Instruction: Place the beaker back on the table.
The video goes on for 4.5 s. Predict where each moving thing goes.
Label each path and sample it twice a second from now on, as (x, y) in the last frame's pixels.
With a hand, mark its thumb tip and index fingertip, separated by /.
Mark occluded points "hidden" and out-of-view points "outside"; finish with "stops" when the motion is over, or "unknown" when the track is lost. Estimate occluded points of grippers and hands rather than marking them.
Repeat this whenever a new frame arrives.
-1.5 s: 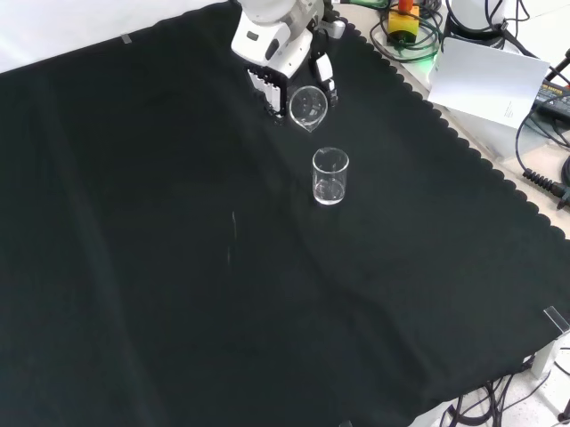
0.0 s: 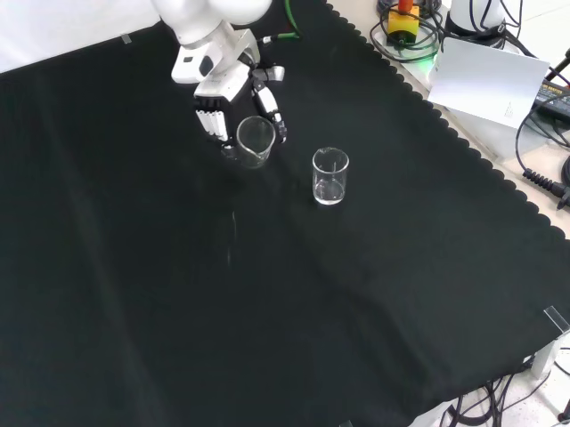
clear glass beaker: (255, 141) (241, 155) (233, 164) (230, 170) (225, 176) (219, 179) (215, 183) stops
five-fingered robot hand: (282, 141)/(233, 157) (269, 153)/(221, 168) (260, 163)/(212, 177) (256, 169)/(209, 183) (251, 173)/(204, 187) (244, 175)/(198, 188) (240, 174)/(192, 187) (244, 161)/(190, 174) (249, 135)/(188, 145) (252, 112)/(190, 120)

